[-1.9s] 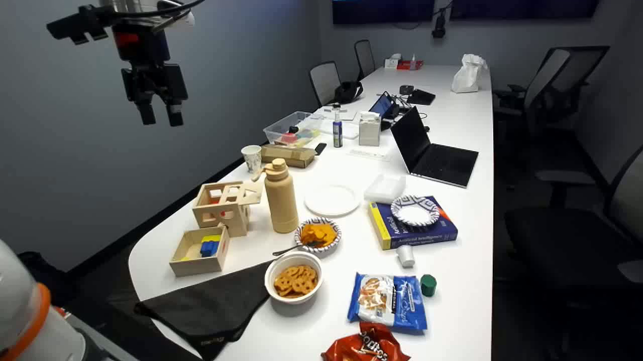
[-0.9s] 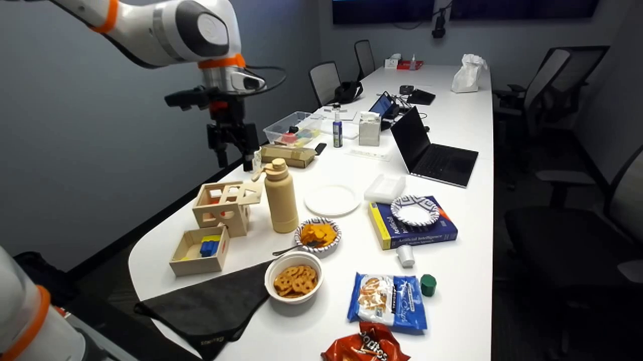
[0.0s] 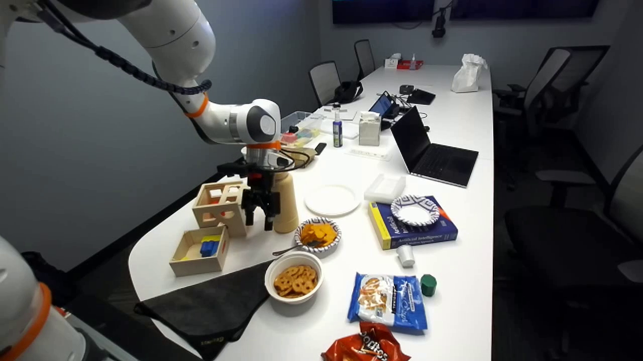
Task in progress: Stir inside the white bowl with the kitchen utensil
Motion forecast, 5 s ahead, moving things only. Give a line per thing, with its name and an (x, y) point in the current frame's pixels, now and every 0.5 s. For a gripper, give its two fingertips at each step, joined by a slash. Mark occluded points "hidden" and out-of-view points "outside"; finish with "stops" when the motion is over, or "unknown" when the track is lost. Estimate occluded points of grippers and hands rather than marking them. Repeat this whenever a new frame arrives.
gripper: (269, 230)/(251, 225) (273, 231)/(257, 226) (278, 242)/(264, 238) (281, 244)/(267, 240) (285, 248)/(267, 249) (299, 251)/(275, 261) (301, 251)/(276, 267) (298, 258)/(273, 273) (296, 256)/(271, 270) (296, 253)/(271, 266) (288, 240)/(265, 254)

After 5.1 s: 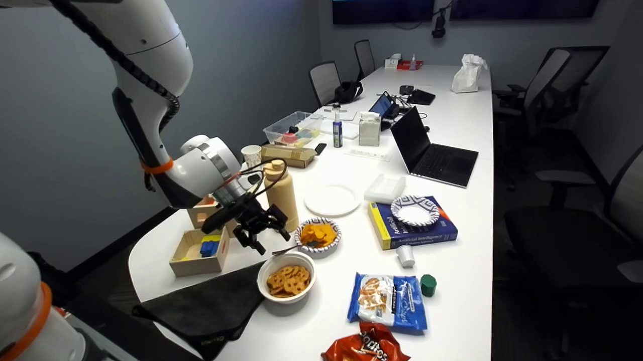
gripper: (288, 238)/(265, 251) (293, 236)/(271, 248) (295, 242)/(273, 253) (297, 246)/(280, 254) (296, 250)/(290, 253) (296, 251)/(292, 253) (295, 250)/(294, 250) (293, 251)/(292, 251) (285, 244)/(285, 244) (288, 235)/(287, 235) (288, 239)/(287, 240)

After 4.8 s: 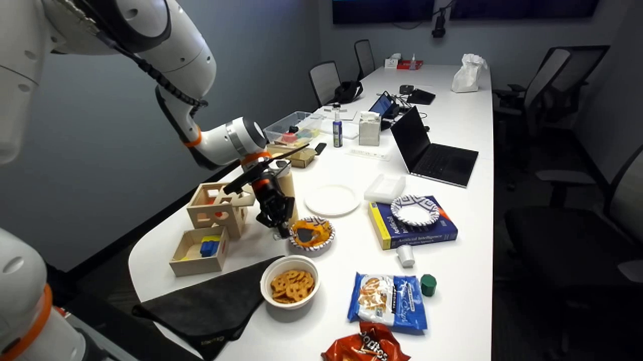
metal fork: (293, 235) (295, 241) (293, 247) (285, 254) (279, 263) (275, 271) (268, 279) (259, 288) (255, 296) stops
white bowl of pretzels: (290, 282) (290, 282) (290, 282) (289, 283) (287, 288) (289, 292) (292, 293) stops
gripper: (288, 236)/(287, 237) (290, 241)/(289, 242) (286, 247)/(285, 248) (275, 255)/(274, 255) (271, 265)/(269, 266) (268, 278)/(267, 278) (264, 285)/(262, 285) (249, 294)/(247, 294) (246, 303)/(244, 303) stops

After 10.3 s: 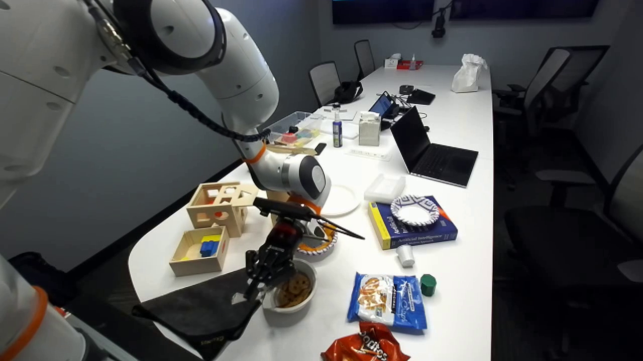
metal fork: (257, 296) (261, 294) (269, 291) (269, 293) (266, 296) (262, 299) (265, 299) (258, 301) (264, 296) (269, 291) (278, 283)
gripper: (251, 300)/(249, 300) (255, 296)/(254, 295) (269, 295)/(267, 295) (271, 301)/(269, 301) (264, 305)/(262, 305) (257, 303)/(256, 303) (262, 304)/(261, 303) (253, 305)/(252, 305) (252, 301)/(251, 300) (260, 300)/(258, 299) (271, 293)/(269, 293)

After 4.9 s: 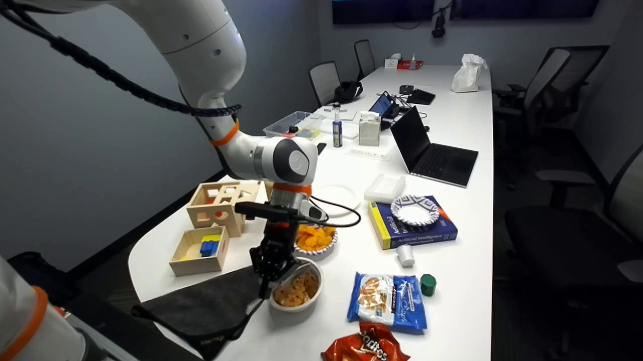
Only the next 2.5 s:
metal fork: (275, 287) (284, 274) (291, 268) (297, 264) (301, 262) (304, 262)
gripper: (266, 298)/(265, 298) (278, 277)/(276, 276) (285, 261)/(284, 261) (298, 262)/(297, 262) (303, 262)/(300, 261) (314, 261)/(292, 260)

